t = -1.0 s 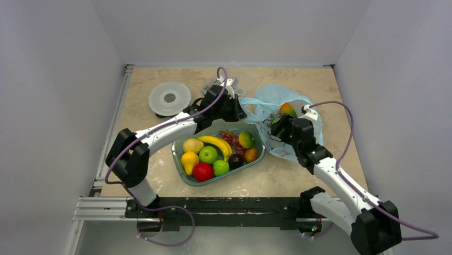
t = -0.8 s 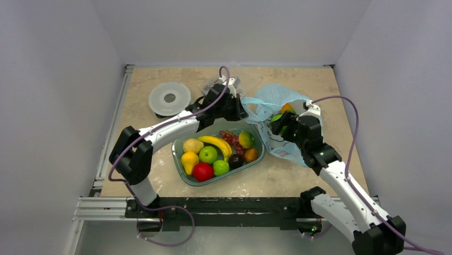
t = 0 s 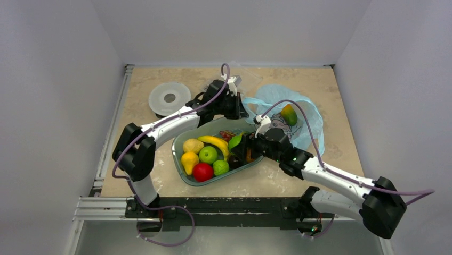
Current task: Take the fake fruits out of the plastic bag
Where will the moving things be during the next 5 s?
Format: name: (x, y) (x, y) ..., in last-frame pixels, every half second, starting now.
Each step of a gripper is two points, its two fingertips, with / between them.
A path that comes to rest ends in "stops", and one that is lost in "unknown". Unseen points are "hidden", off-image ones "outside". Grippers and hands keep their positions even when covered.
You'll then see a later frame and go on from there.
light blue plastic bag: (288, 120) (288, 120) (288, 120) (288, 120) (285, 123) (283, 119) (282, 114) (282, 110) (282, 106) (285, 106) (286, 104)
orange and green mango: (290, 115) (290, 115) (290, 116) hidden (290, 113) hidden hidden hidden hidden (273, 112) (263, 117)
robot's left gripper: (248, 115)/(248, 115) (248, 116)/(248, 116) (248, 114)/(248, 114) (250, 114)/(250, 114) (248, 111)/(248, 111) (249, 110)/(249, 110) (250, 110)/(250, 110) (250, 111)/(250, 111) (251, 110)/(251, 110) (251, 109)/(251, 109) (252, 105)/(252, 105)
robot's right gripper: (233, 149)/(244, 145) (231, 145)/(246, 139) (251, 133)/(267, 132) (269, 120)/(286, 125) (275, 113)/(290, 114) (279, 115)/(291, 110) (283, 114)/(295, 109) (280, 107)/(293, 101) (278, 107)/(287, 103) (272, 122)/(281, 121) (274, 121)/(283, 121)

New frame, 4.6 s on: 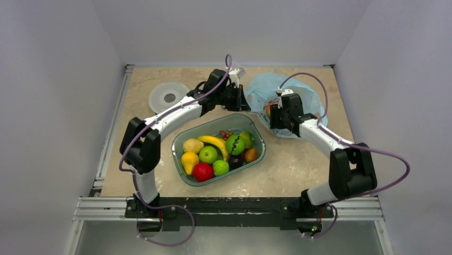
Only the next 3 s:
orange and green mango: (273, 113) (261, 118) (249, 123) (219, 137) (198, 152) (202, 157) (202, 157)
robot's left gripper: (250, 109)/(250, 109) (252, 104)/(253, 104) (229, 109)/(245, 109) (177, 116)/(196, 120) (149, 151)/(166, 156) (150, 155)/(166, 161) (129, 146)/(149, 151)
robot's right gripper: (272, 123)/(280, 122) (273, 121)/(282, 121) (259, 136)/(267, 135) (214, 154)/(222, 150) (199, 163)/(209, 157) (199, 158)/(218, 147) (283, 116)/(304, 116)

